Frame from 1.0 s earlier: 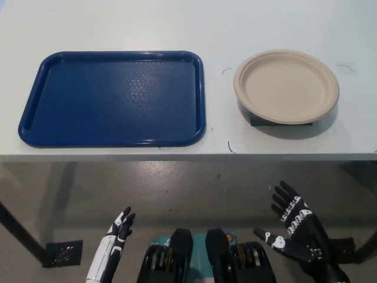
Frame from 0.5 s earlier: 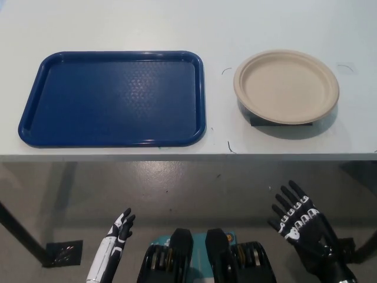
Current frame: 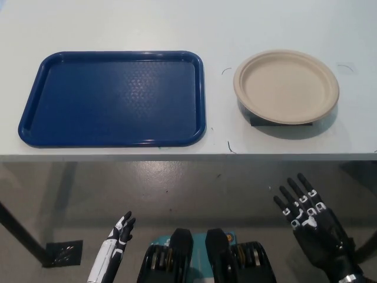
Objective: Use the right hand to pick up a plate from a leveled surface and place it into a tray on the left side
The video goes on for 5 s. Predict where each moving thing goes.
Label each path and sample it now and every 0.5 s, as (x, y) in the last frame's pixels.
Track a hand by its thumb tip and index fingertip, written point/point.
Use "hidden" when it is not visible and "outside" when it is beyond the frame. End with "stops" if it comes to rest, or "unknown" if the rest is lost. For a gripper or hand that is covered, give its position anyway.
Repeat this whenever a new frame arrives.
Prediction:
left hand: (134, 219)/(130, 212) (134, 219)/(130, 212) (134, 213)/(130, 206) (135, 210)/(131, 203) (135, 208)/(131, 201) (135, 207)/(131, 200) (134, 205)/(131, 198) (134, 205)/(131, 198) (134, 204)/(131, 197) stops
right hand: (289, 204)/(299, 175) (310, 175)/(308, 151) (325, 143)/(310, 123) (318, 148)/(302, 133) (319, 140)/(303, 126) (320, 129)/(305, 115) (324, 149)/(309, 130) (317, 161)/(300, 141) (308, 155)/(293, 143) (306, 143)/(294, 135) (304, 131)/(294, 128)

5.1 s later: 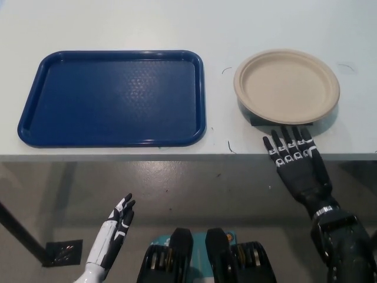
beige paper plate: (286, 87) (287, 86) (279, 81) (277, 83) (270, 71) (237, 32) (160, 52) (107, 68) (110, 58) (123, 71) (131, 85)
left hand: (134, 201)/(131, 194) (134, 201)/(131, 194) (134, 201)/(131, 194) (135, 199)/(131, 192) (135, 195)/(132, 188) (136, 194)/(132, 187) (137, 193)/(133, 185) (141, 193)/(138, 186) (144, 193)/(141, 186) (145, 193)/(142, 186) (145, 196)/(142, 189)
right hand: (304, 129)/(294, 126) (300, 107)/(291, 111) (291, 100)/(285, 102) (292, 106)/(284, 103) (288, 97)/(279, 96) (265, 65)/(259, 66) (188, 74)/(184, 68) (124, 81)/(129, 73) (92, 73)/(110, 61) (128, 60)/(157, 46) (213, 125)/(228, 102)

